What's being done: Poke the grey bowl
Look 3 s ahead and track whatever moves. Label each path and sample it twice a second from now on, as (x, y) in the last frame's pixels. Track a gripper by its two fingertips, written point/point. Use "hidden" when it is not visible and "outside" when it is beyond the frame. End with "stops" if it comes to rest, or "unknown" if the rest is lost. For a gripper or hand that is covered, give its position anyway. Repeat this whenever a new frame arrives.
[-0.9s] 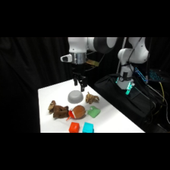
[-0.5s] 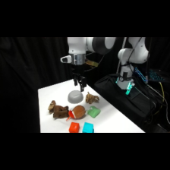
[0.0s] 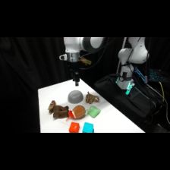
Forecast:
robot gripper: (77, 86)/(74, 81) (75, 83)/(73, 79) (74, 82)/(73, 79) (74, 88)/(73, 85) (74, 94)/(73, 91) (75, 91)/(74, 88) (76, 88)/(75, 85)

